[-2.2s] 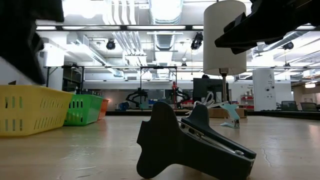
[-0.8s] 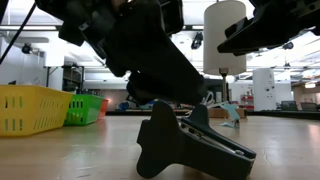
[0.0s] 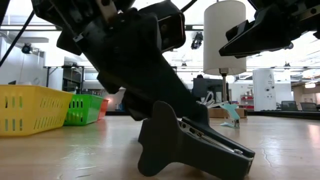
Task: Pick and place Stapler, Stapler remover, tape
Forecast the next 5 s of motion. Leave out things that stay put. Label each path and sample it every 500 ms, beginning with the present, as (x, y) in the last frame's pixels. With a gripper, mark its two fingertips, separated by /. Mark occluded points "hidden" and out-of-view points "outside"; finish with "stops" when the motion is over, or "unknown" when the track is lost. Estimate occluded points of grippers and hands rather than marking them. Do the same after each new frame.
black staple remover: (190, 141) (208, 140) (198, 128) (135, 94) (76, 66) (40, 60) (25, 90) hidden hidden hidden hidden
robot's left gripper: (195, 130)/(196, 113) (204, 136)/(206, 126) (207, 121)/(208, 119) (149, 71)/(148, 69) (87, 63)/(86, 62) (52, 48)/(52, 47) (36, 79)/(36, 79) (42, 77)/(42, 76) (64, 66)/(64, 63) (133, 36)/(141, 30) (170, 82)/(179, 76)
robot's right gripper: (224, 52)/(221, 53) (224, 52)/(221, 53) (224, 51)/(220, 53) (224, 51)/(220, 52) (222, 44)/(218, 46) (222, 45)/(219, 47) (222, 46)/(219, 48) (222, 44)/(218, 46) (221, 43)/(218, 45) (219, 36)/(216, 38) (225, 30)/(224, 32)

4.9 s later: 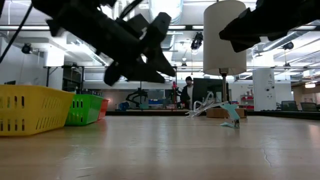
light blue staple remover: (231, 116) (231, 116) (231, 116) (231, 116) (232, 115) (234, 109) (222, 96) (158, 82) (95, 68) (44, 57) hidden
robot's left gripper: (163, 79)/(173, 73) (180, 85)/(189, 78) (202, 92)/(211, 82) (224, 112)/(235, 102) (225, 108)/(232, 103) (229, 103)/(229, 102) (228, 85)/(228, 85) (207, 82)/(207, 81) (120, 39)/(120, 39) (44, 55)/(44, 55) (47, 78)/(46, 77)
robot's right gripper: (223, 33)/(220, 35) (243, 33)/(243, 33) (252, 59)/(252, 59) (253, 62)/(253, 62) (253, 62)/(253, 62) (253, 62)/(253, 62) (254, 60)/(254, 60) stops

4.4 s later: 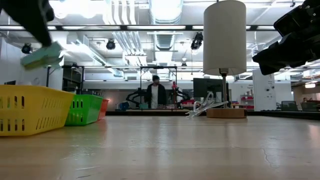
robot's left gripper: (52, 43)/(52, 43) (41, 79)/(40, 78) (142, 38)/(142, 36) (128, 52)/(128, 51) (93, 45)/(93, 45) (84, 29)/(84, 28) stops
robot's right gripper: (254, 59)/(254, 59) (254, 59)/(254, 59) (252, 51)/(252, 51) (250, 46)/(250, 46) (250, 49)/(250, 49) (250, 49)/(250, 49) (250, 49)/(250, 49) (249, 44)/(249, 44) (252, 46)/(252, 46) (261, 43)/(261, 43) (261, 44)/(261, 44)

